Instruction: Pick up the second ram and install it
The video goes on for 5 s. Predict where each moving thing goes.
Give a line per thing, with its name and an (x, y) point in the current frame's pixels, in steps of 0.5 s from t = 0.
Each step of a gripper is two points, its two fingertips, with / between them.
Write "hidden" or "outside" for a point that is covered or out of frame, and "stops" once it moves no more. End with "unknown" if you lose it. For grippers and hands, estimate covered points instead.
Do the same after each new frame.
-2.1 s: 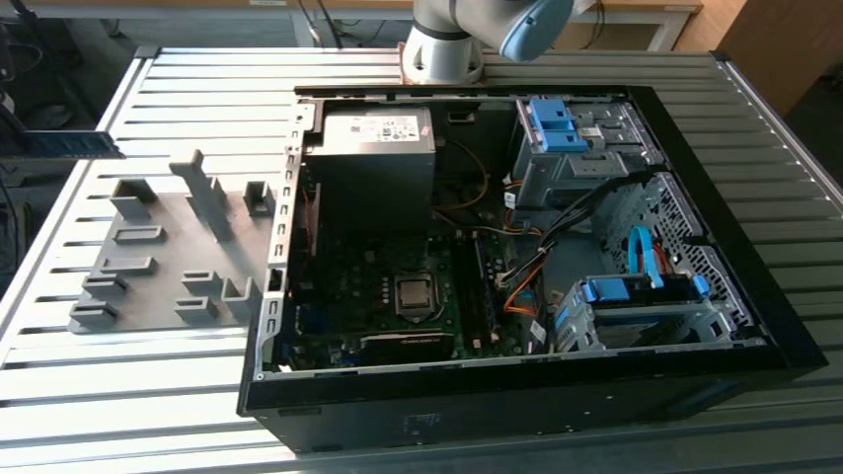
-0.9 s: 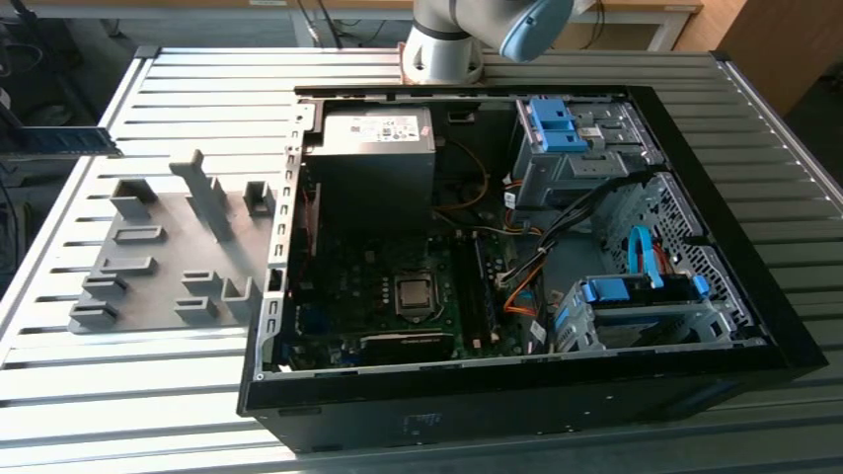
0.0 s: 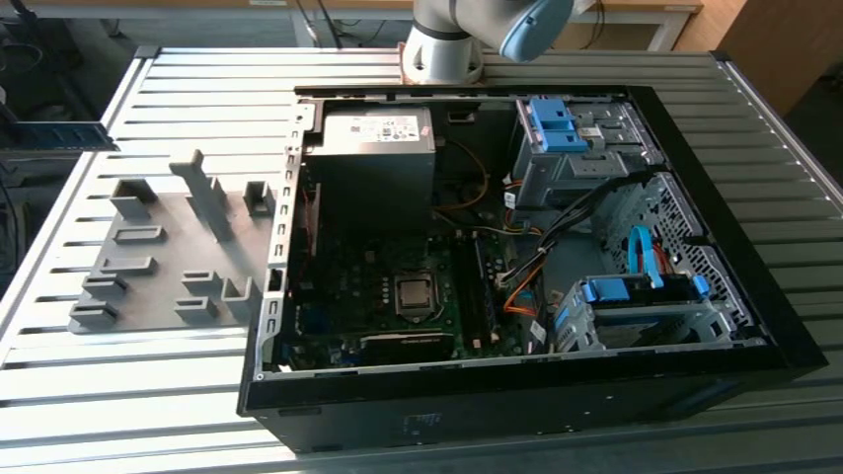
blue RAM stick: (14, 136) (11, 131) (8, 126) (4, 120) (2, 116) (8, 113) (16, 111) (23, 109) (31, 107) (44, 107) (55, 107)
gripper: (17, 142)/(14, 146) (12, 138)/(10, 142) (8, 133)/(5, 137) (4, 128)/(1, 132) outside outside outside (6, 115)/(3, 118) (24, 115)/(21, 118) (43, 114)/(40, 118) (51, 114)/(49, 118)

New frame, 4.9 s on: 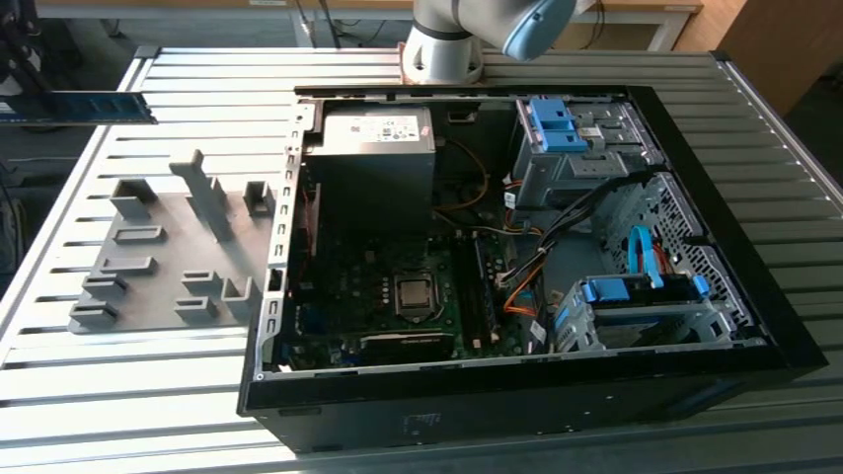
blue RAM stick: (54, 107) (60, 107) (65, 107) (70, 107) (74, 107) (79, 107) (84, 107) (90, 107) (96, 107) (101, 107) (106, 107)
gripper: (50, 114)/(47, 118) (56, 114)/(54, 118) (60, 114)/(58, 118) (66, 114)/(63, 118) (70, 114)/(68, 118) (74, 114)/(71, 118) (78, 114)/(75, 118) (85, 114)/(83, 118) (92, 114)/(89, 118) (98, 114)/(96, 118) (103, 114)/(101, 118)

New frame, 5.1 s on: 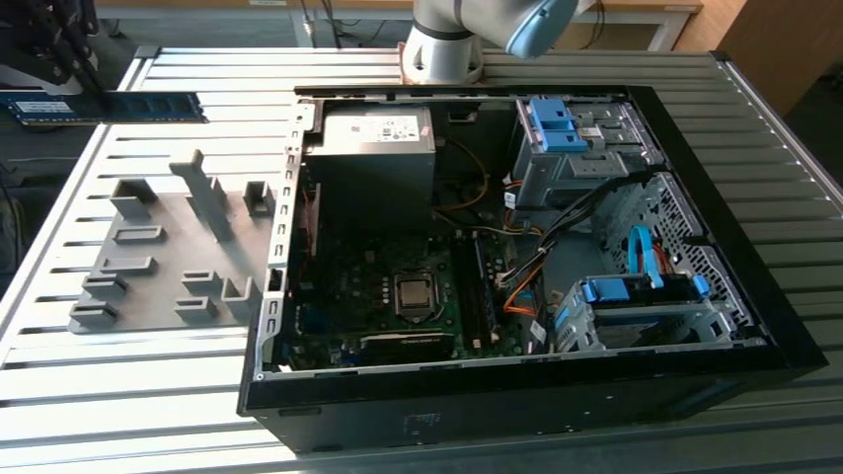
blue RAM stick: (107, 107) (111, 107) (116, 107) (120, 107) (124, 107) (128, 107) (131, 107) (134, 107) (138, 107) (142, 107) (146, 107)
gripper: (104, 114)/(102, 118) (108, 114)/(106, 118) (113, 114)/(111, 118) (118, 114)/(116, 118) (122, 114)/(120, 118) (125, 114)/(123, 118) (128, 114)/(126, 118) (132, 114)/(130, 118) (135, 114)/(133, 117) (139, 114)/(137, 118) (143, 114)/(141, 117)

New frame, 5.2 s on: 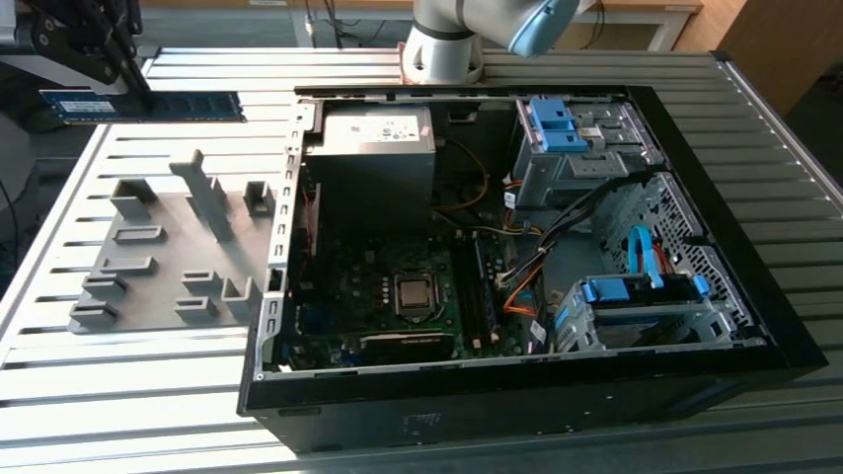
blue RAM stick: (148, 107) (151, 106) (155, 105) (161, 105) (166, 105) (174, 105) (185, 105) (200, 105) (227, 105) (256, 105) (285, 105)
gripper: (144, 114)/(143, 117) (148, 114)/(147, 117) (152, 114)/(150, 117) (155, 114)/(154, 117) (162, 114)/(160, 117) (170, 113)/(168, 117) (179, 113)/(178, 117) (195, 113)/(194, 117) (221, 113)/(220, 117) (252, 113)/(251, 117) (280, 113)/(279, 117)

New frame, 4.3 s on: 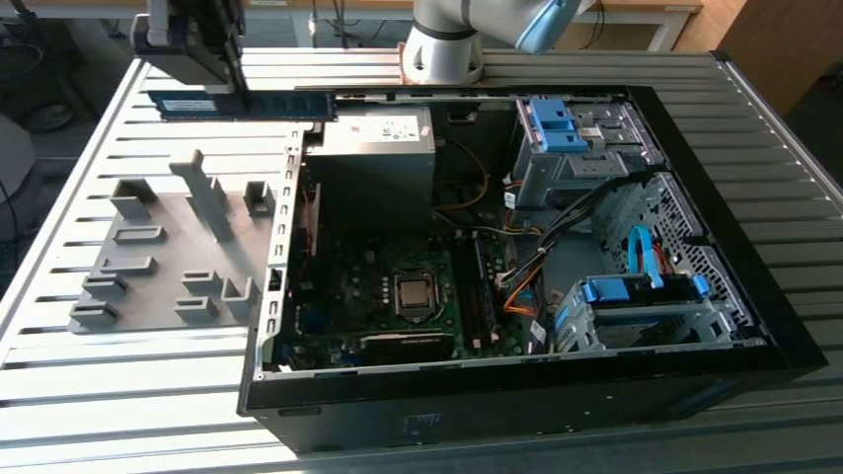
blue RAM stick: (245, 105) (274, 105) (297, 105) (313, 105) (328, 105) (351, 105) (376, 106) (400, 107) (426, 107) (445, 107) (460, 108)
gripper: (240, 113)/(239, 117) (269, 113)/(268, 117) (292, 113)/(291, 117) (304, 113)/(303, 117) (318, 114)/(318, 117) (341, 114)/(341, 118) (367, 115)/(367, 118) (391, 115)/(391, 119) (415, 115)/(415, 119) (438, 116)/(438, 119) (449, 116)/(449, 120)

